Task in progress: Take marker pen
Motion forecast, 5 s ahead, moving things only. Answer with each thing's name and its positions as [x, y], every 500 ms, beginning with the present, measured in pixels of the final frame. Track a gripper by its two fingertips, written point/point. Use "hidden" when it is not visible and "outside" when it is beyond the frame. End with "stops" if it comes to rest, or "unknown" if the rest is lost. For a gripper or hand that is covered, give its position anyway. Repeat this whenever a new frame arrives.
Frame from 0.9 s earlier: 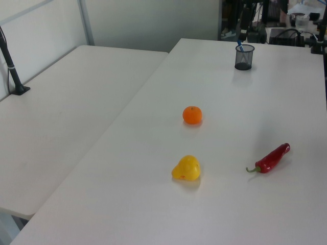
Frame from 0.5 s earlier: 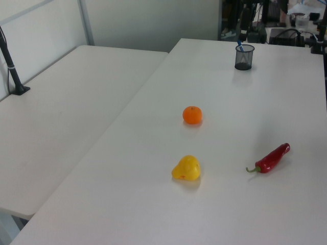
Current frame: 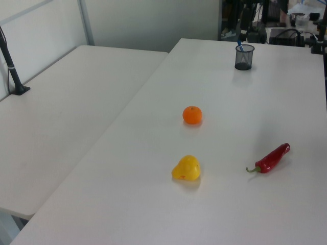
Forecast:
blue and white marker pen: [243, 53] [243, 53] [243, 53] [243, 53] [243, 53] [243, 53] [243, 53] [243, 53] [244, 53] [244, 52] [244, 30]
gripper: [246, 33]/[242, 41] [249, 30]/[244, 38] [249, 12]/[240, 19] [248, 11]/[236, 17] [249, 20]/[236, 26] [250, 28]/[237, 34] [247, 34]/[237, 39] [244, 36]/[236, 41] [242, 40]/[235, 44] [240, 42]/[237, 43] [239, 16]/[237, 18]

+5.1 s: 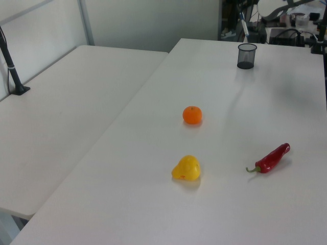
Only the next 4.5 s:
blue and white marker pen: [244, 24] [239, 17] [235, 44] [233, 77] [232, 109] [229, 127] [225, 135] stops
gripper: [240, 9]/[237, 11] [234, 1]/[231, 2] [225, 29]/[222, 30] [217, 69]/[216, 70] [216, 105]/[215, 106] [215, 118]/[214, 120] [216, 111]/[211, 118] [221, 81]/[215, 87] [252, 45]/[242, 53] [262, 28]/[252, 35]

